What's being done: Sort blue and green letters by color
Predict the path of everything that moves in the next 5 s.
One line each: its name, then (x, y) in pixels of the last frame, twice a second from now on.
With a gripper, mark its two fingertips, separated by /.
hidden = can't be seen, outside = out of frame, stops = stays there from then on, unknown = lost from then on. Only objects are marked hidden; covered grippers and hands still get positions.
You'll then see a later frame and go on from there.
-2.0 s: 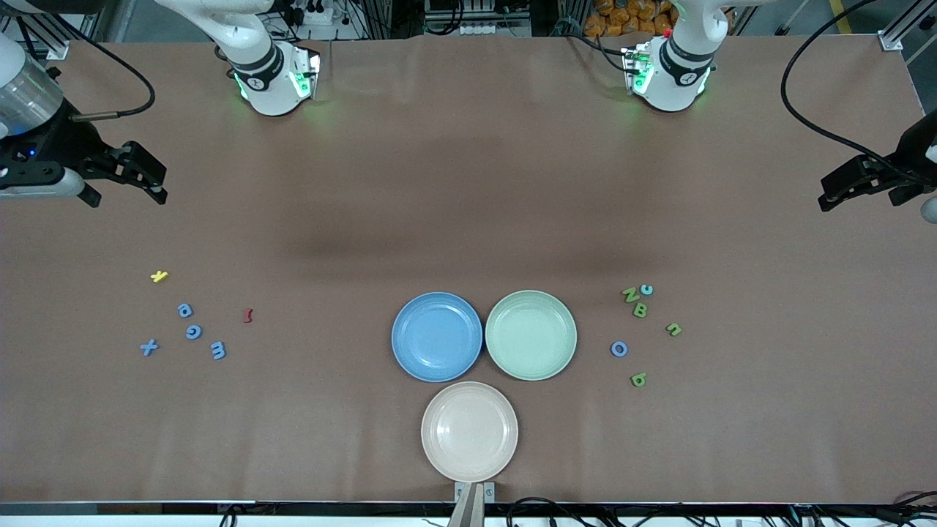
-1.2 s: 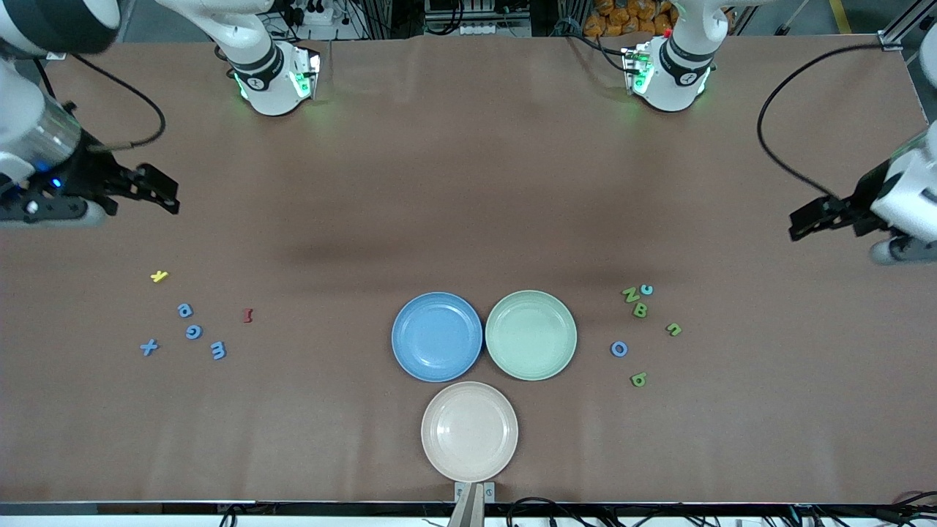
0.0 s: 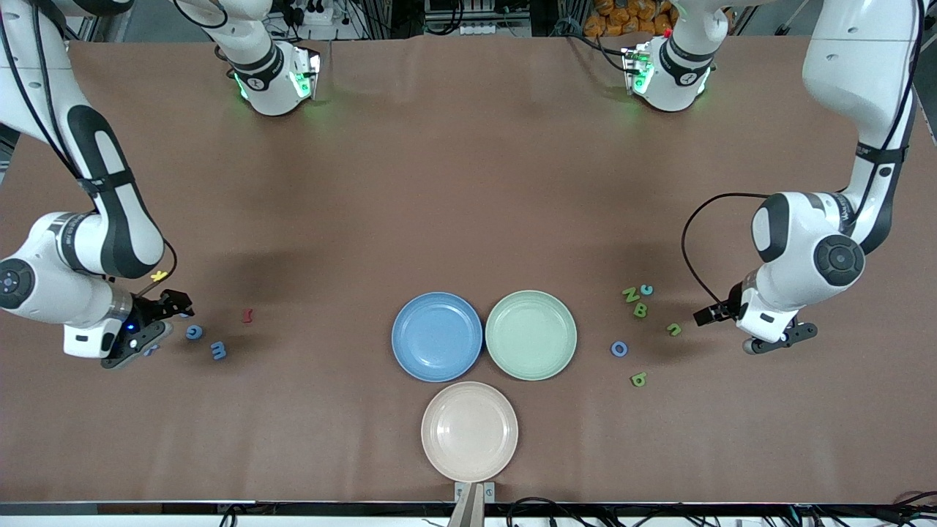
blue letter D: (184, 310) (184, 310) hidden hidden hidden hidden hidden hidden hidden hidden (417, 325)
small green letter: (674, 329) (674, 329) (674, 329) hidden hidden hidden hidden (533, 319) stops
robot's left gripper: (700, 322)/(736, 310) (676, 326)/(703, 310) (673, 338)/(699, 323) (663, 336)/(686, 324) (670, 335)/(679, 330) (656, 337)/(666, 333) (580, 322)/(591, 320) (533, 315)/(549, 313) (561, 331)/(602, 323) (634, 313)/(676, 322) (632, 306)/(669, 318)
robot's right gripper: (154, 337)/(189, 313) (161, 333)/(193, 307) (166, 325)/(197, 299) (168, 325)/(199, 300) (168, 325)/(198, 299) (170, 322)/(194, 302) (178, 316)/(187, 309) (229, 333)/(238, 326) (313, 331)/(323, 326) (388, 318)/(399, 316) (369, 324)/(406, 321)

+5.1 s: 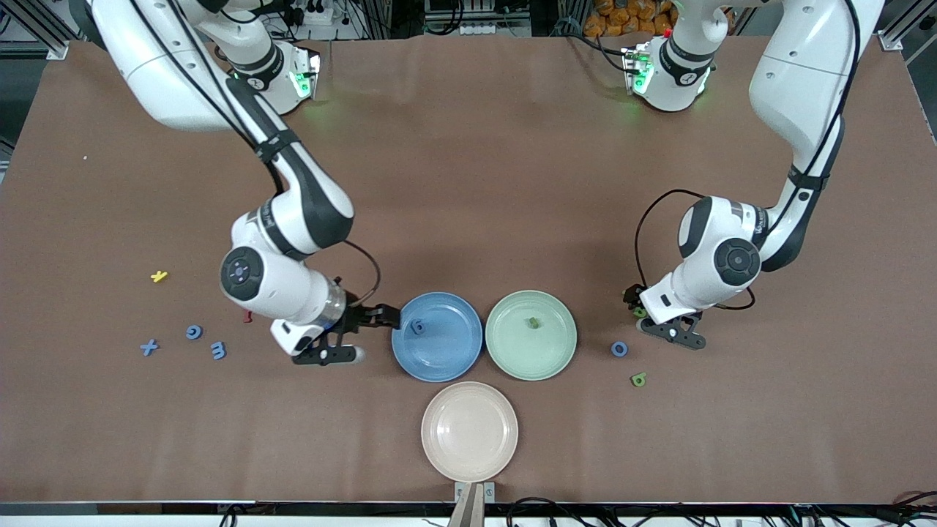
small green letter: (533, 322) (533, 322) (533, 322) (533, 322) (533, 322) (533, 322) (519, 318) (511, 315) stops
green letter B: (640, 310) (640, 310) (640, 310) (640, 310) hidden hidden hidden hidden (559, 340) stops
robot's left gripper: (630, 307)/(666, 318) (630, 308)/(660, 318) (634, 310)/(657, 318) (640, 314)/(651, 318) (637, 327)/(649, 330) (558, 315)/(570, 317) (531, 320)/(561, 325) (587, 325)/(627, 340) (626, 300)/(661, 325) (627, 290)/(652, 319) (626, 287)/(648, 311)
robot's right gripper: (358, 327)/(397, 324) (239, 352)/(278, 338) (167, 347)/(207, 333) (165, 335)/(203, 326) (168, 334)/(205, 327) (172, 334)/(210, 328) (179, 334)/(203, 330) (190, 336)/(204, 334) (255, 351)/(269, 349) (356, 337)/(369, 339) (406, 318)/(424, 326)

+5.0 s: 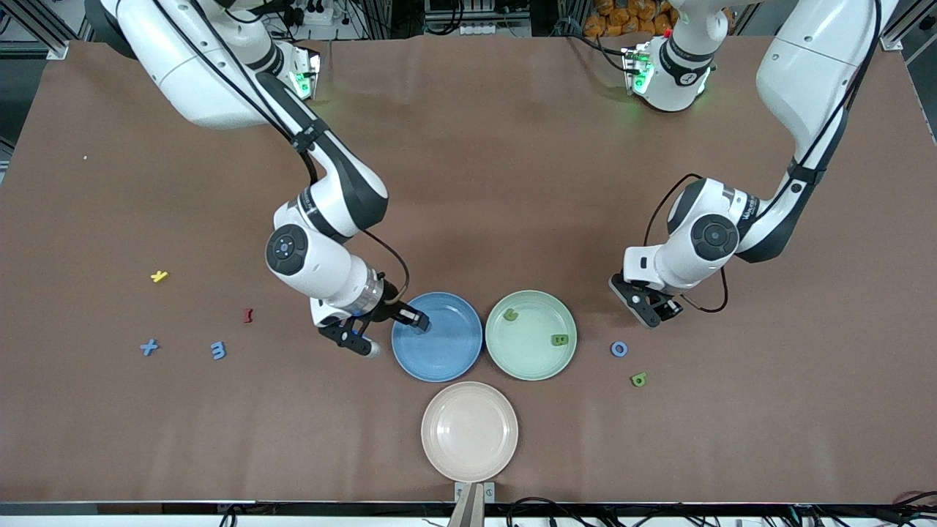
robot's left gripper: (626, 287)/(648, 311) (619, 283)/(637, 304) (614, 285)/(630, 305) (616, 287)/(631, 306) (621, 295)/(629, 306) (602, 309)/(612, 318) (525, 317)/(537, 325) (531, 340)/(560, 356) (610, 364)/(644, 393) (627, 365)/(655, 396) (629, 372)/(652, 396)
robot's right gripper: (406, 318)/(424, 325) (338, 339)/(372, 350) (230, 363)/(269, 360) (194, 367)/(234, 352) (190, 359)/(228, 344) (195, 357)/(233, 343) (205, 355)/(232, 345) (213, 354)/(224, 350) (262, 361)/(273, 357) (349, 351)/(360, 350) (427, 315)/(437, 316)

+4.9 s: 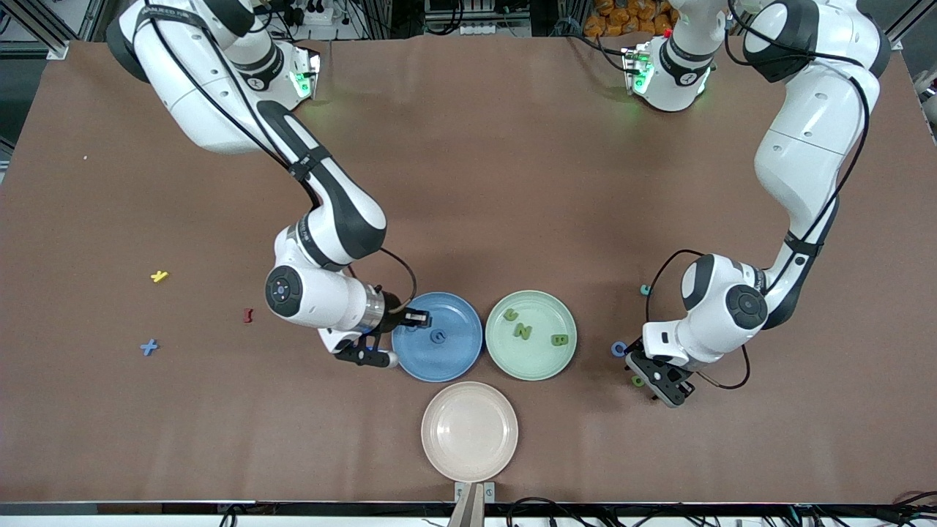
green letter P: (638, 379) (641, 382) hidden hidden hidden hidden (545, 335) stops
robot's left gripper: (628, 370)/(653, 396) (637, 383)/(646, 392) (634, 384)/(643, 393) (593, 369)/(603, 377) (538, 341)/(549, 346) (523, 333)/(548, 342) (603, 321)/(653, 331) (707, 295)/(766, 295) (755, 259)/(819, 254) (769, 235)/(835, 228) (777, 232)/(842, 225)
robot's right gripper: (419, 319)/(429, 320) (416, 313)/(445, 317) (329, 337)/(363, 336) (204, 356)/(242, 346) (133, 355)/(172, 337) (137, 357)/(170, 332) (134, 353)/(167, 329) (134, 353)/(168, 330) (137, 355)/(171, 333) (143, 349)/(161, 337) (154, 351)/(168, 341)

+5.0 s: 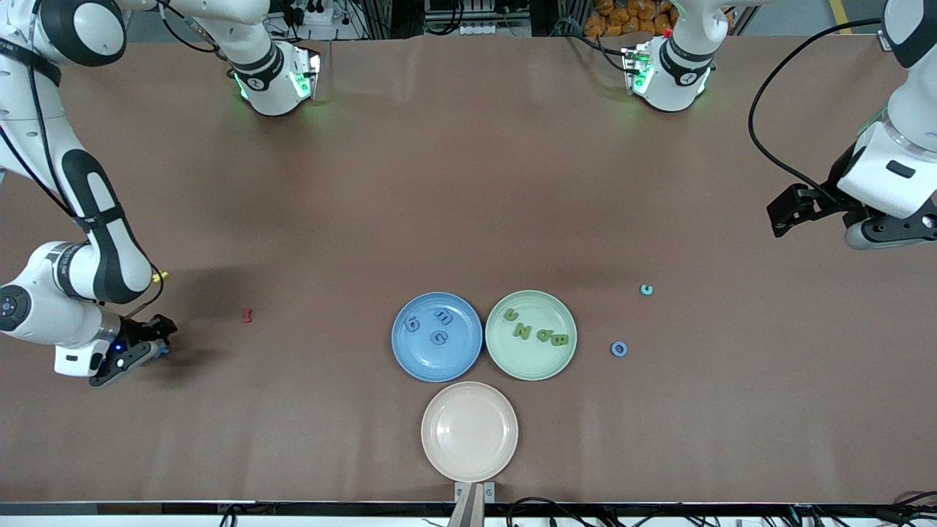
blue letter X: (162, 351) (192, 363) (313, 358) (421, 329) (457, 336) stops
robot's right gripper: (153, 351)/(168, 341) (180, 365)/(195, 354) (309, 355)/(323, 350) (419, 322)/(434, 322) (406, 324)/(439, 327) (324, 345)/(364, 344) (266, 331)/(308, 329) (234, 273)/(279, 271) (164, 246)/(214, 239) (87, 210)/(147, 205) (82, 203)/(146, 195)

